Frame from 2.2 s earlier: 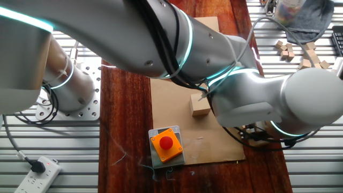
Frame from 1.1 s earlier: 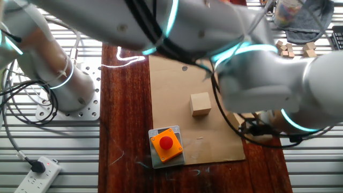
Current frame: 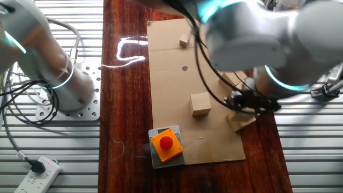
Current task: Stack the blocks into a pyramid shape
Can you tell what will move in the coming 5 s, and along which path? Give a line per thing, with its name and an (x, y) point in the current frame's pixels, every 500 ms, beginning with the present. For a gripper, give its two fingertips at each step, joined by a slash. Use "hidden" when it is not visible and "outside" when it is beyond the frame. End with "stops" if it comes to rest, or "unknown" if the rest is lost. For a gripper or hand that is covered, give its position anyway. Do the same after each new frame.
wooden cube: (243, 112) (238, 103) (234, 100) (230, 96) (226, 92) (226, 92) (226, 92) (227, 91) (221, 84) (207, 81) (196, 81)
gripper: (233, 108)/(252, 111) (228, 98)/(246, 102) (219, 88)/(237, 92) (216, 86)/(234, 89) (216, 86)/(234, 89) (216, 86)/(234, 89) (217, 86)/(235, 89) (217, 86)/(234, 89) (210, 78)/(227, 81) (199, 76)/(216, 79) (187, 76)/(205, 79)

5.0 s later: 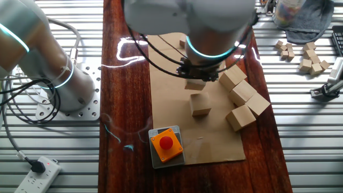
wooden cube: (196, 81) (196, 80) (196, 81) (196, 84) (196, 86) (197, 87) stops
gripper: (187, 76)/(205, 79) (187, 77)/(204, 77) (186, 77)/(204, 77) (187, 81)/(204, 80) (188, 83)/(204, 82) (188, 84)/(205, 84) (188, 85)/(204, 85) stops

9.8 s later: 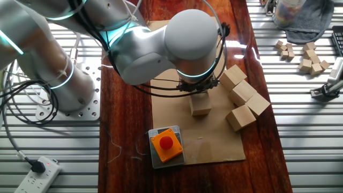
gripper: (187, 89)/(209, 86) (187, 88)/(209, 85) (189, 87)/(211, 84) (188, 86)/(210, 83) (187, 85)/(210, 82) (189, 84)/(211, 82) (192, 84)/(216, 84) (204, 91)/(221, 95) (225, 104)/(230, 108) (237, 112)/(237, 112) (239, 114)/(239, 114)

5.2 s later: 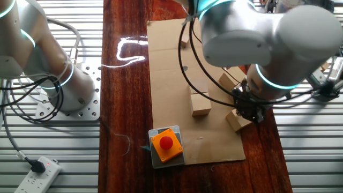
gripper: (239, 114)/(239, 114) (239, 114)/(239, 114) (240, 114)/(240, 114) (240, 114)/(240, 114) (240, 114)/(240, 114) (240, 114)/(240, 114) (248, 114)/(251, 116) (250, 113)/(260, 122) (245, 105)/(266, 127) (240, 106)/(261, 129) (235, 104)/(256, 127)

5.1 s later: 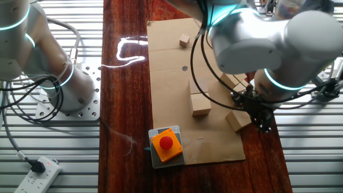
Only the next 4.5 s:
wooden cube: (241, 118) (241, 118) (241, 118) (241, 119) (240, 118) (235, 113) (230, 109) (224, 99) (223, 94) (222, 94)
gripper: (236, 105)/(256, 128) (233, 107)/(253, 129) (233, 108)/(252, 129) (236, 112)/(248, 126) (236, 111)/(249, 124) (232, 107)/(246, 118) (223, 102)/(239, 112) (218, 93)/(234, 102) (217, 88)/(234, 96) (217, 88)/(233, 97)

